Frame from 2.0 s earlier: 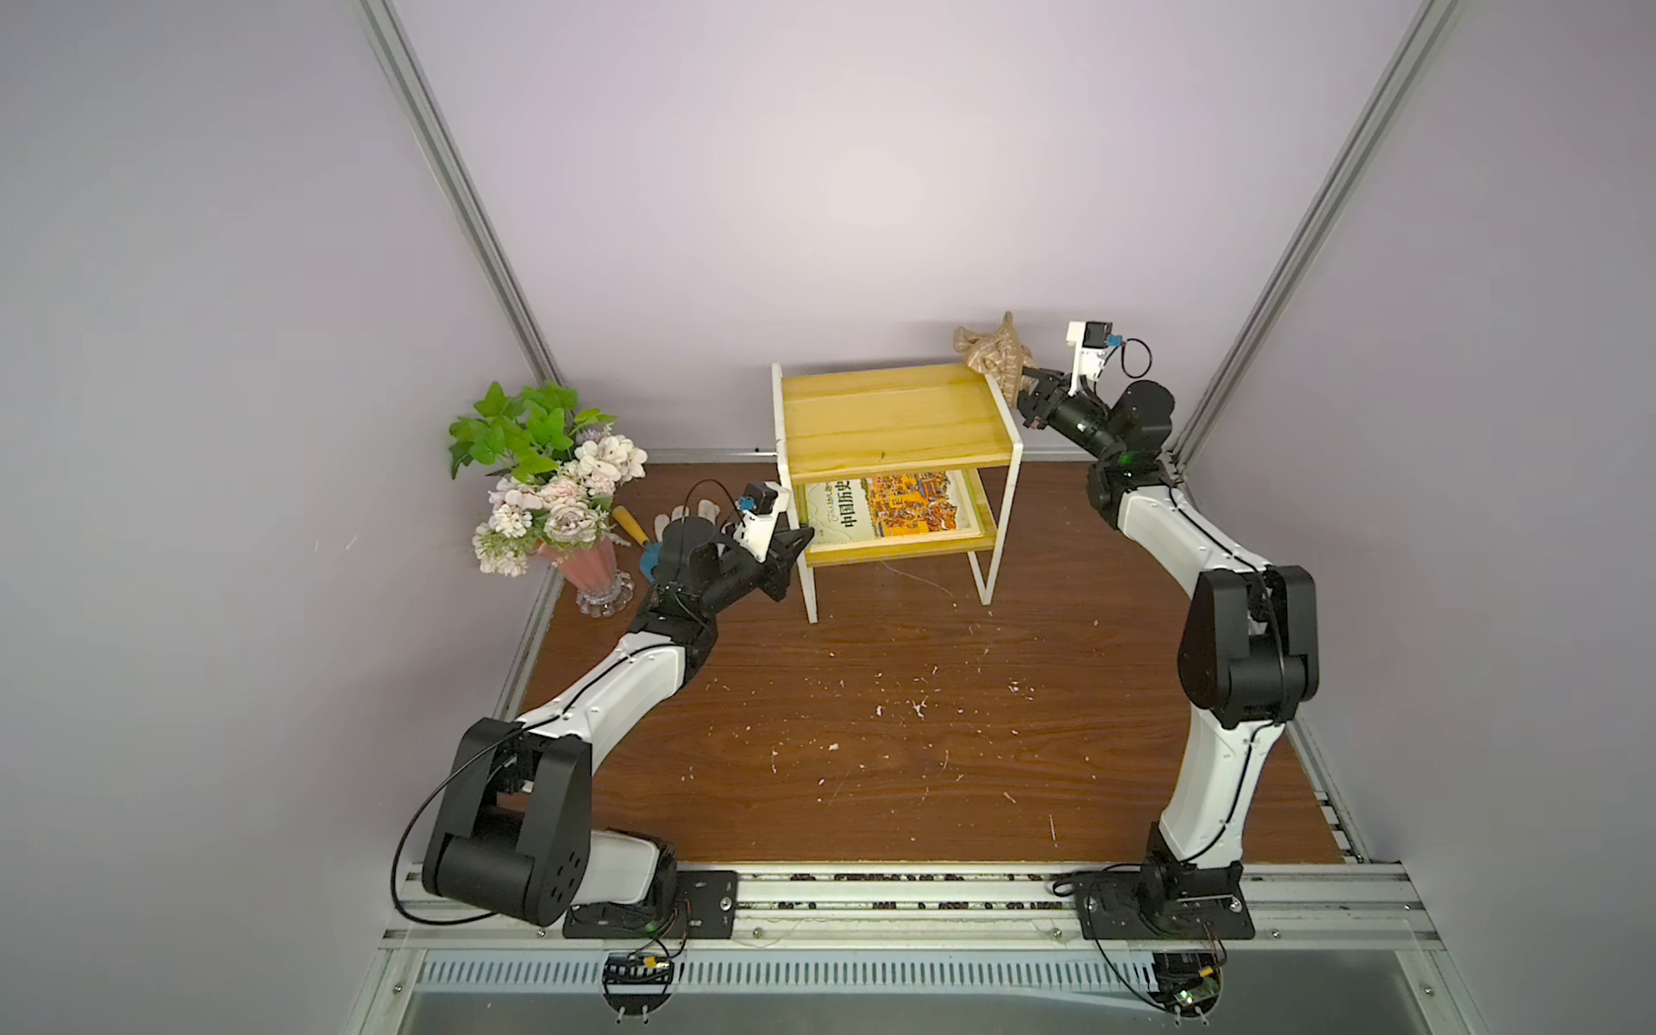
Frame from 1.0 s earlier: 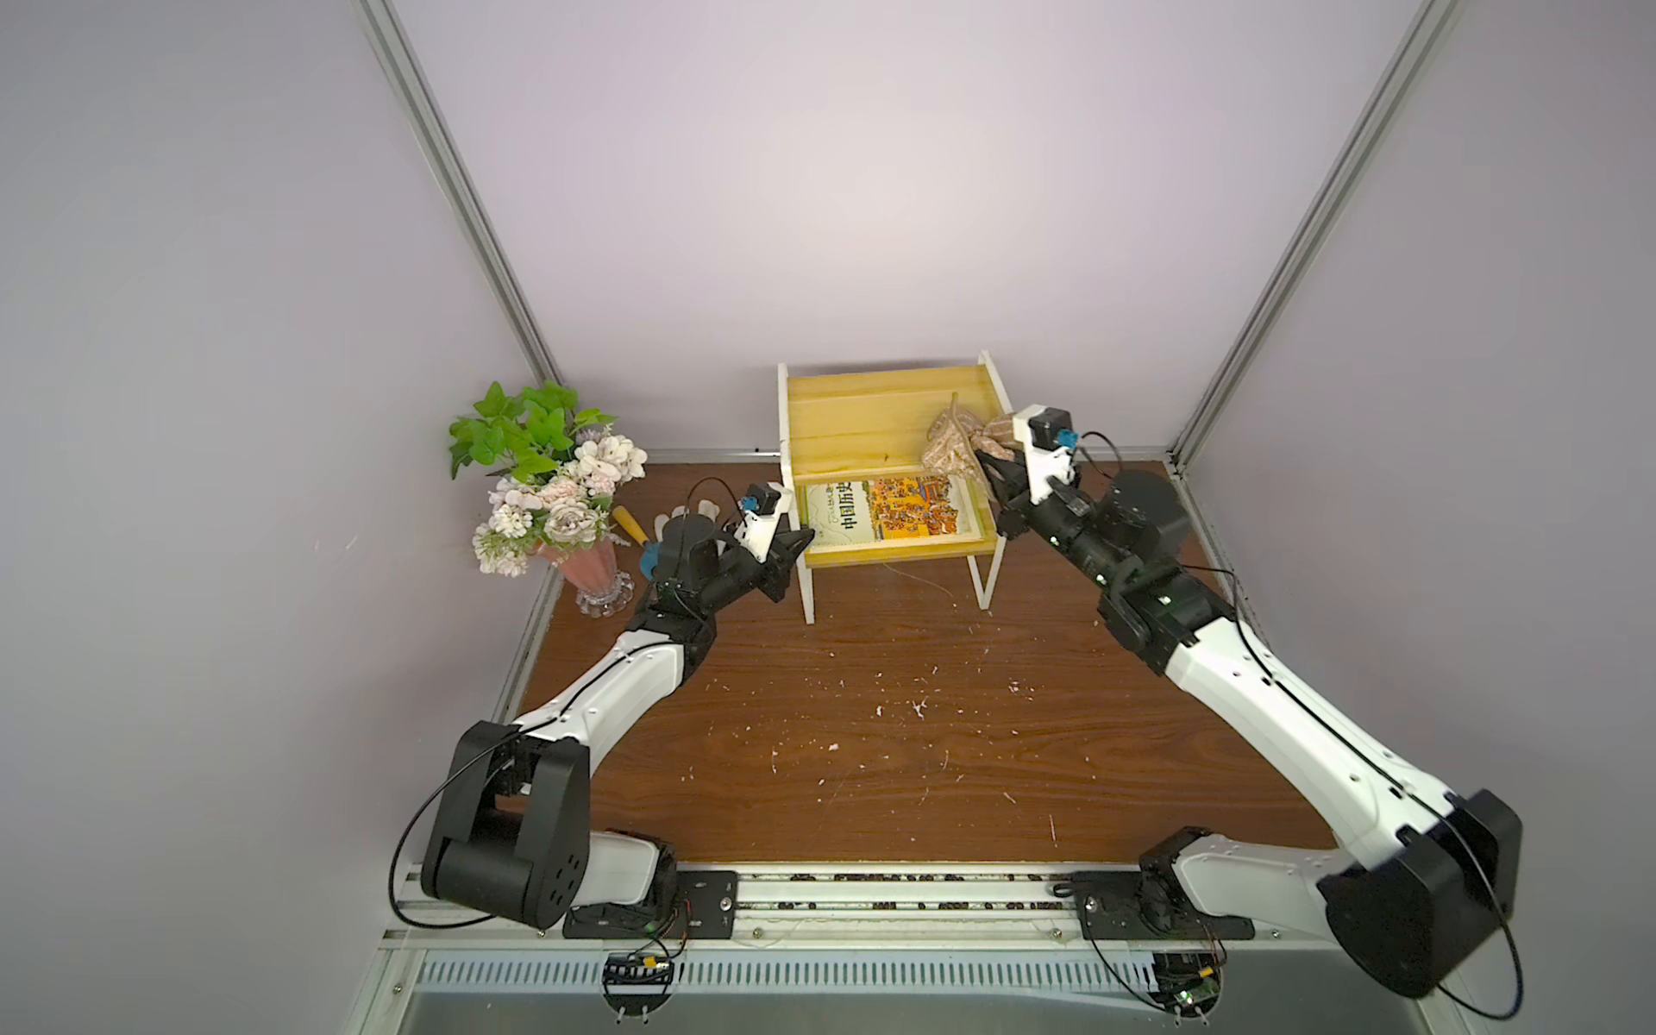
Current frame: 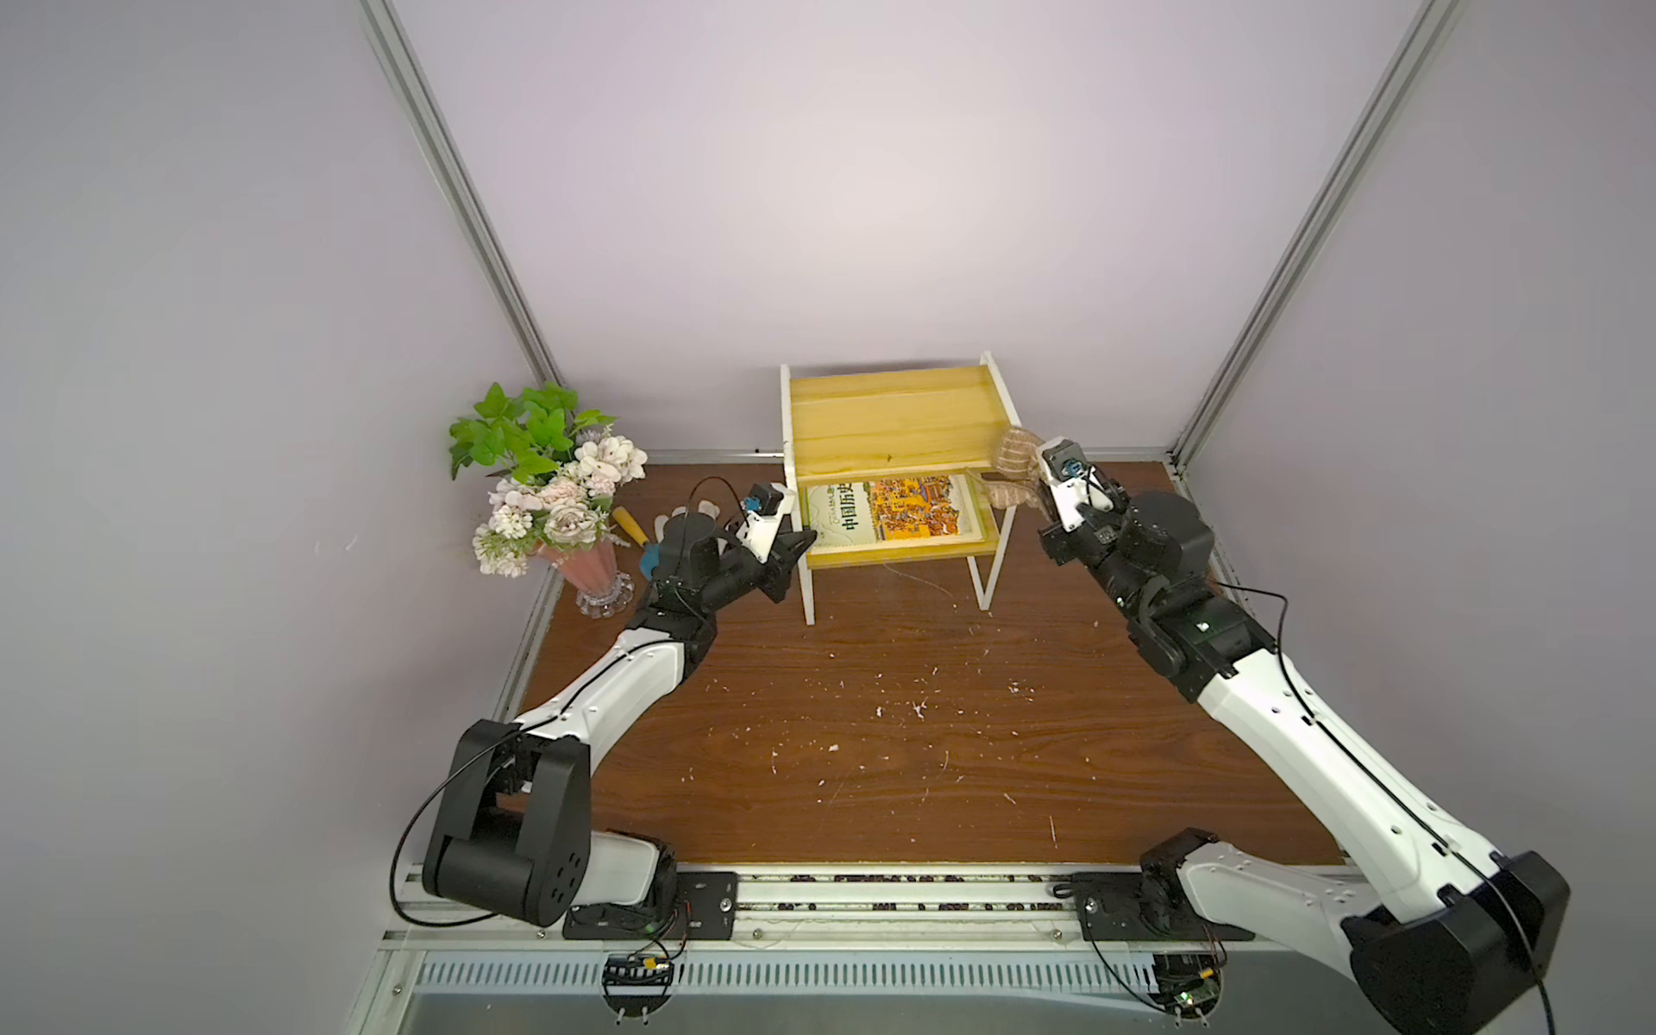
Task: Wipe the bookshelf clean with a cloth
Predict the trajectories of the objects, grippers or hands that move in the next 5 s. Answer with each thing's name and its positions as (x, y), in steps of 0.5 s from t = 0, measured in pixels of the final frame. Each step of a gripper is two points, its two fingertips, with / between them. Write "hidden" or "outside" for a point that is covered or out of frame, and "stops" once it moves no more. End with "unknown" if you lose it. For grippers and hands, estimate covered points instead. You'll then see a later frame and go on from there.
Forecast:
striped beige cloth: (1017, 468) (939, 435) (948, 386) (952, 379) (933, 376) (883, 344) (900, 344) (831, 385) (808, 420) (818, 455) (895, 460)
robot's right gripper: (1038, 478)/(1043, 475) (966, 441)/(971, 439) (974, 381)/(979, 380) (961, 382)/(966, 382) (954, 385)/(959, 385) (843, 358)/(848, 357) (930, 346)/(934, 345) (936, 391)/(941, 390) (856, 437)/(860, 434) (844, 472)/(848, 469) (818, 489)/(821, 485)

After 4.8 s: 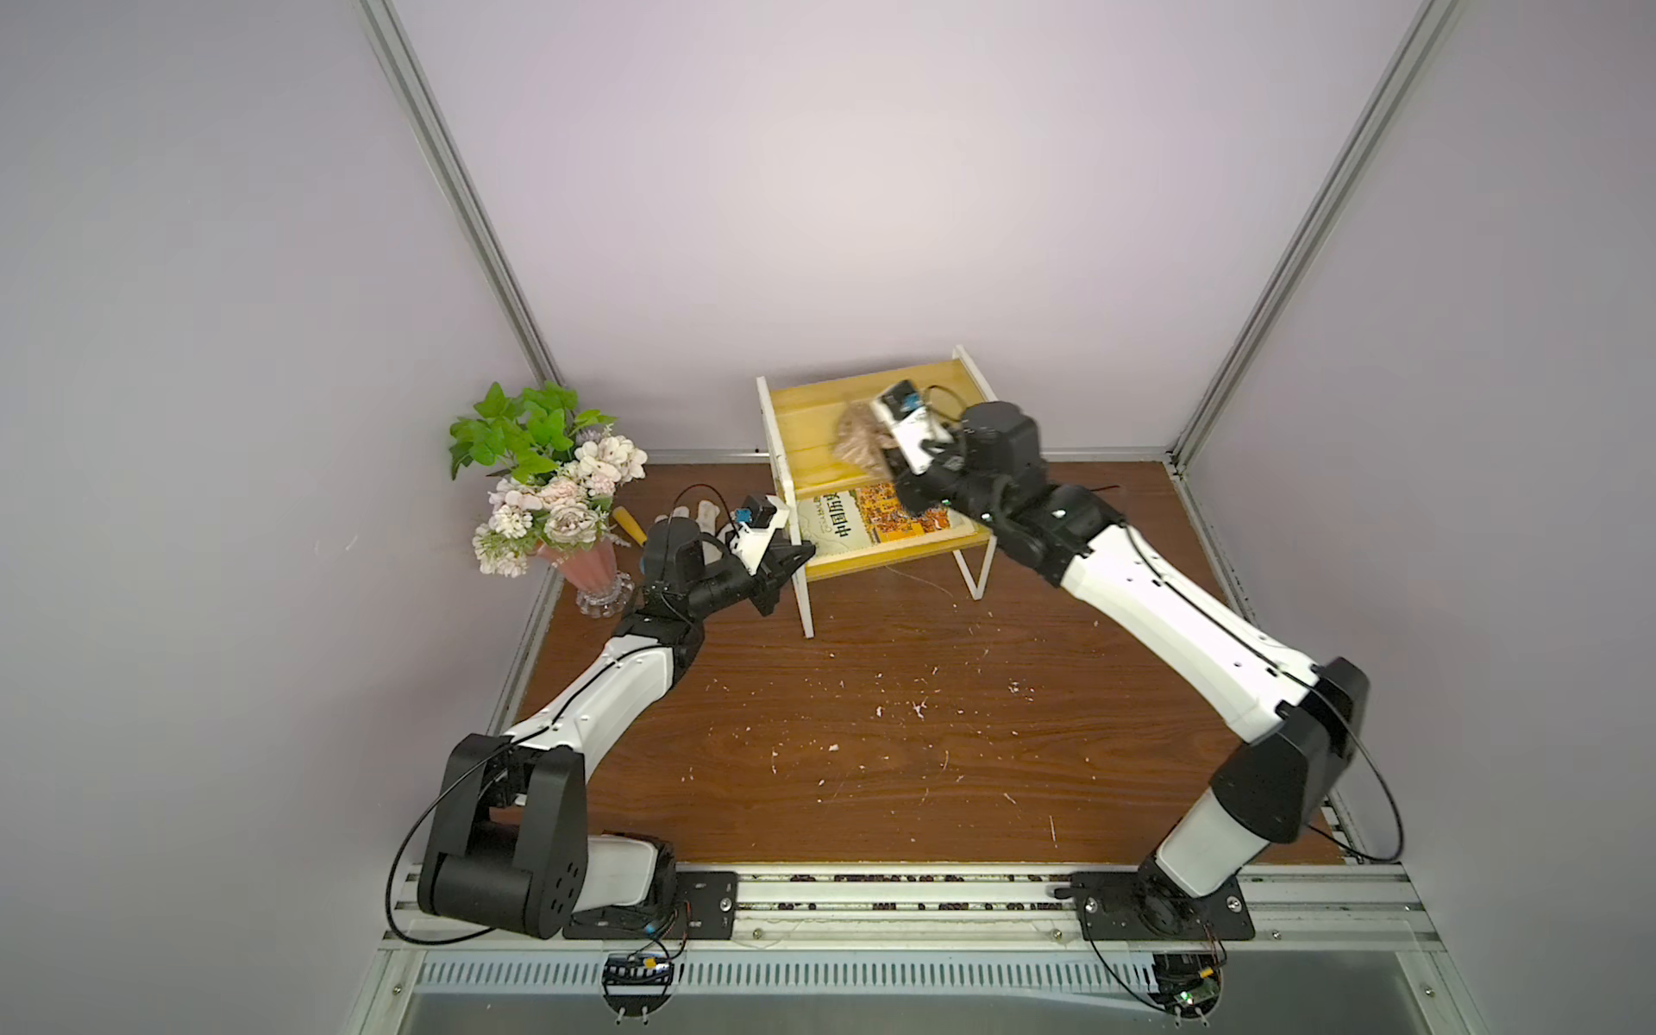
striped beige cloth: (864, 437) (942, 495) (944, 551) (924, 600) (924, 615) (917, 624) (860, 585) (791, 514) (765, 476) (755, 459) (769, 422)
robot's left gripper: (808, 544)/(810, 547) (808, 544)/(810, 547) (776, 535)/(815, 573) (882, 608)/(896, 684) (939, 619)/(933, 680) (937, 641)/(937, 650) (846, 575)/(849, 576) (775, 503)/(778, 503) (746, 473)/(749, 472) (766, 496)/(768, 495) (758, 477)/(759, 476)
robot's right gripper: (875, 452)/(879, 449) (986, 473)/(990, 469) (961, 576)/(963, 571) (946, 605)/(947, 599) (945, 618)/(945, 613) (943, 619)/(943, 614) (1000, 529)/(1059, 506) (985, 476)/(1007, 465) (989, 484)/(995, 481) (988, 493)/(994, 489) (986, 504)/(992, 501)

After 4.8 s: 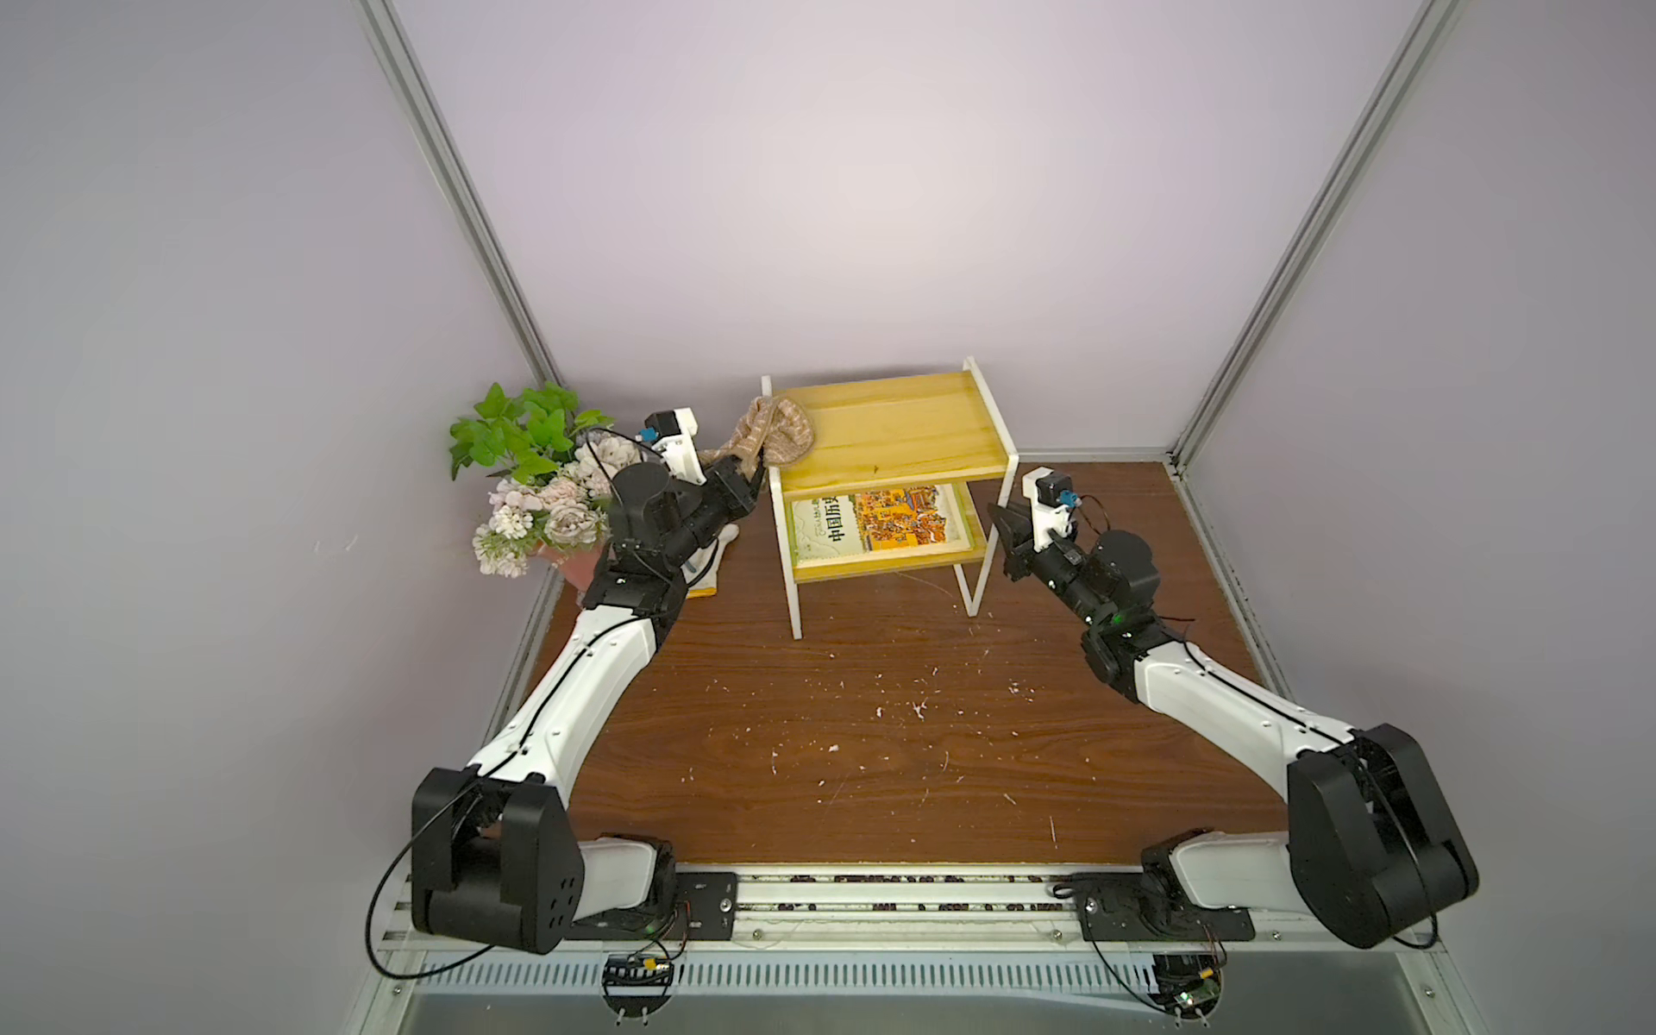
striped beige cloth: (769, 435) (769, 396) (772, 366) (779, 362) (774, 365) (776, 384) (782, 394) (777, 450) (787, 499) (799, 525) (839, 419)
robot's left gripper: (766, 454)/(768, 453) (751, 379)/(753, 378) (766, 354)/(768, 354) (768, 374)/(770, 375) (772, 368)/(774, 369) (771, 422)/(774, 422) (776, 420)/(778, 420) (768, 438)/(770, 438) (784, 503)/(787, 504) (804, 562)/(807, 562) (826, 448)/(829, 449)

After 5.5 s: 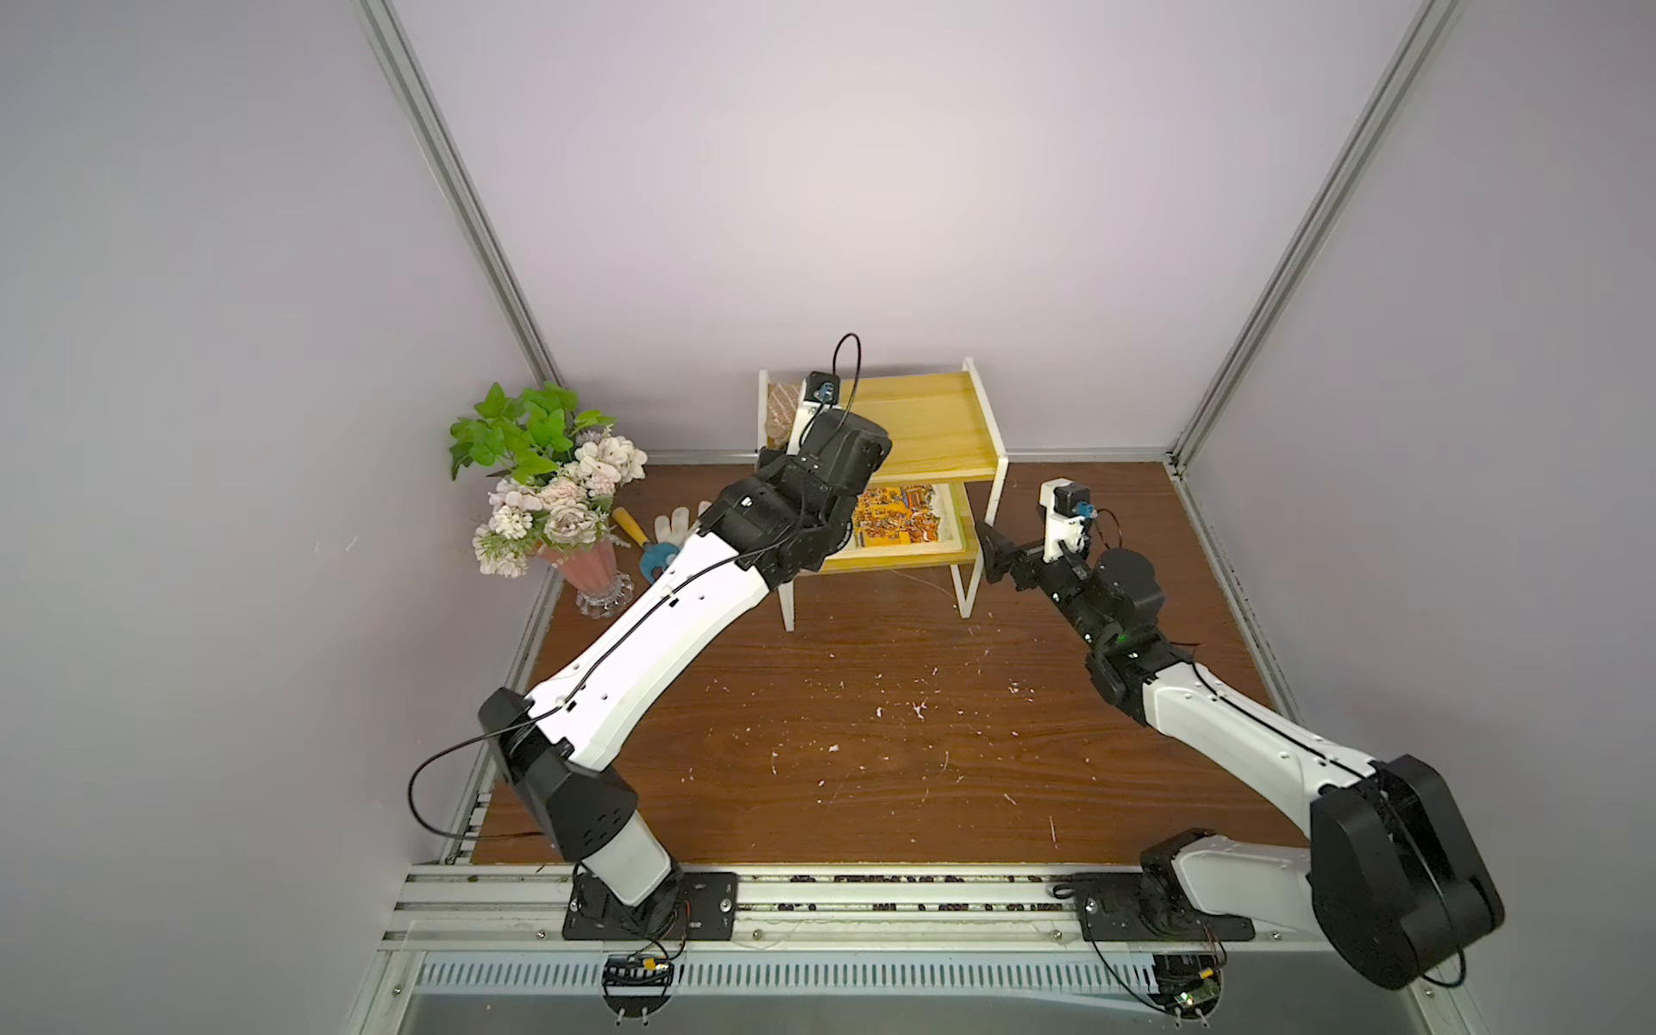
striped beige cloth: (792, 419) (787, 422) (806, 396) (781, 416) (785, 478) (856, 500) (776, 474) (859, 409) (856, 391) hidden (874, 390)
robot's left gripper: (794, 453)/(797, 453) (782, 462)/(786, 462) (822, 442)/(825, 442) (811, 435)/(814, 435) (772, 527)/(776, 527) (837, 527)/(841, 528) (813, 501)/(816, 501) (815, 424)/(818, 424) (883, 420)/(887, 420) (870, 402)/(872, 402) (884, 417)/(887, 418)
robot's right gripper: (977, 520)/(1035, 502) (965, 516)/(1019, 496) (959, 506)/(1012, 488) (962, 505)/(1015, 487) (963, 506)/(1015, 488) (963, 509)/(1015, 491) (960, 513)/(1011, 496) (965, 509)/(1017, 490) (967, 509)/(1020, 490) (963, 512)/(1014, 492) (963, 513)/(986, 501)

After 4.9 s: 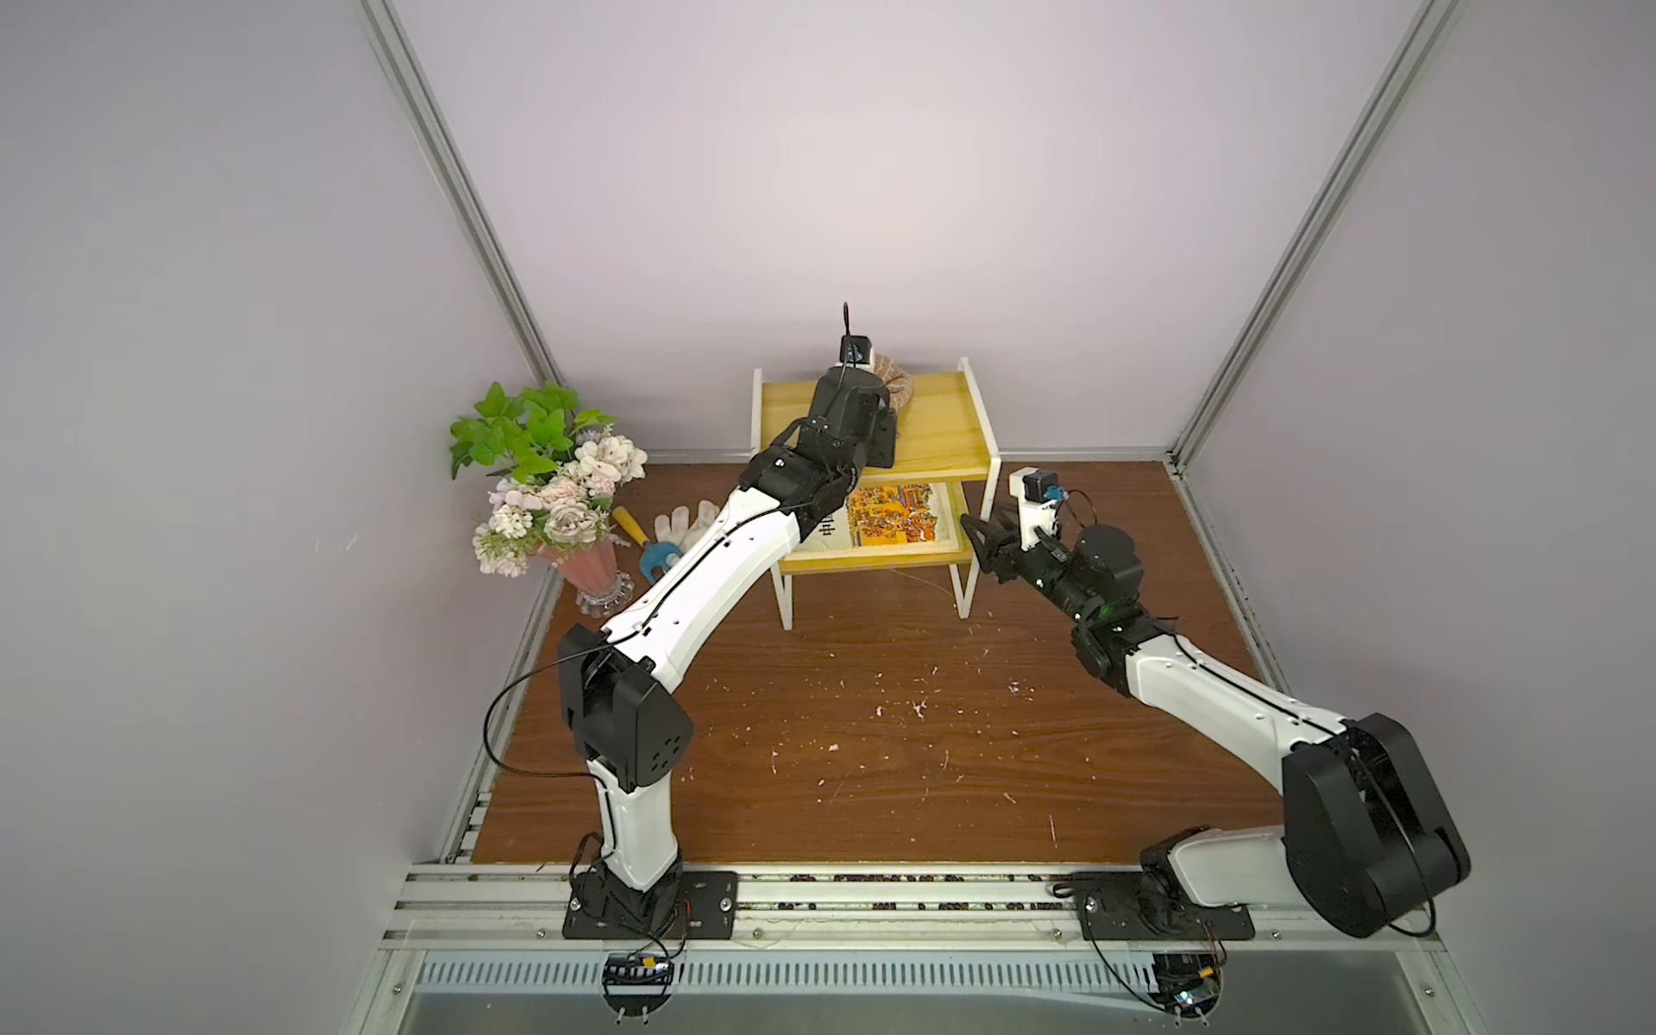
striped beige cloth: (877, 391) (851, 383) (851, 427) (886, 522) (847, 620) (818, 682) (813, 697) stops
robot's left gripper: (872, 415)/(875, 415) (845, 407)/(848, 407) (829, 455)/(833, 456) (888, 548)/(891, 550) (809, 711)/(812, 711) (783, 713)/(819, 716) (734, 665)/(799, 657) (602, 644)/(665, 604) (616, 626)/(678, 602) (634, 614)/(697, 599) (636, 606)/(700, 593)
robot's right gripper: (961, 515)/(989, 502) (968, 504)/(983, 495) (969, 504)/(985, 496) (965, 509)/(980, 501) (965, 499)/(988, 488) (966, 510)/(998, 495) (991, 547)/(1044, 526) (1134, 586)/(1202, 619) (1176, 621)/(1237, 667) stops

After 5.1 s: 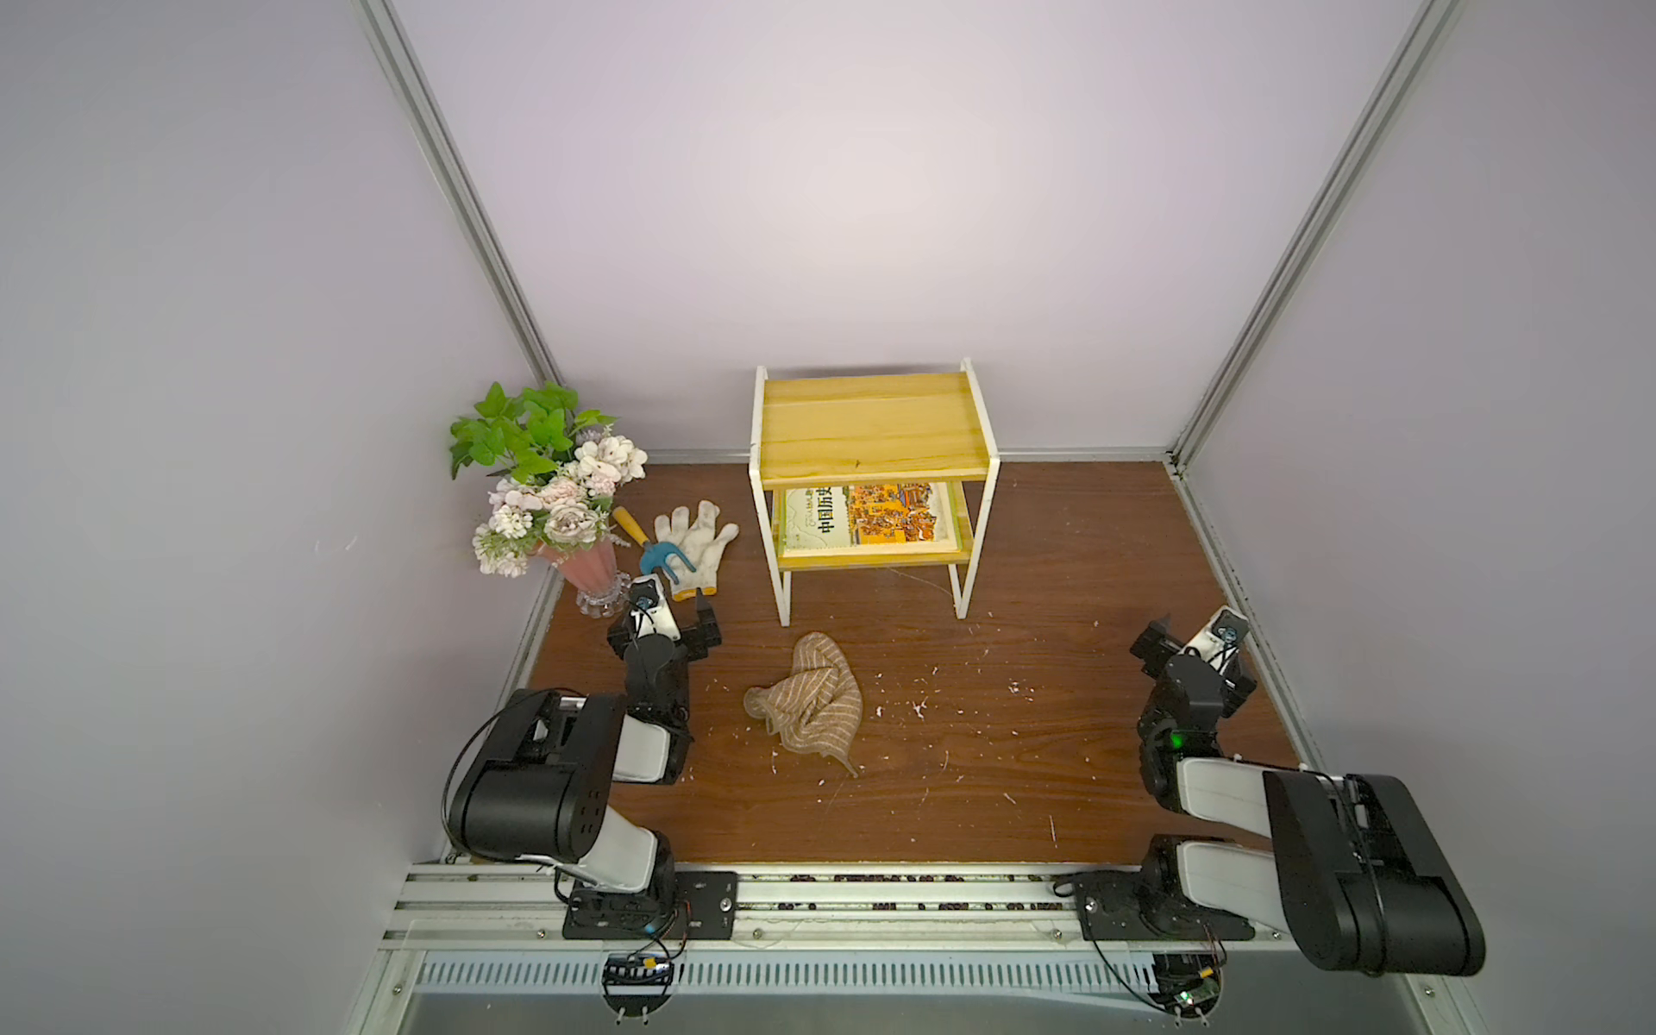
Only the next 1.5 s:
robot's right gripper: (1168, 615)/(1234, 651) (1142, 610)/(1213, 632) (1079, 594)/(1145, 598) unknown

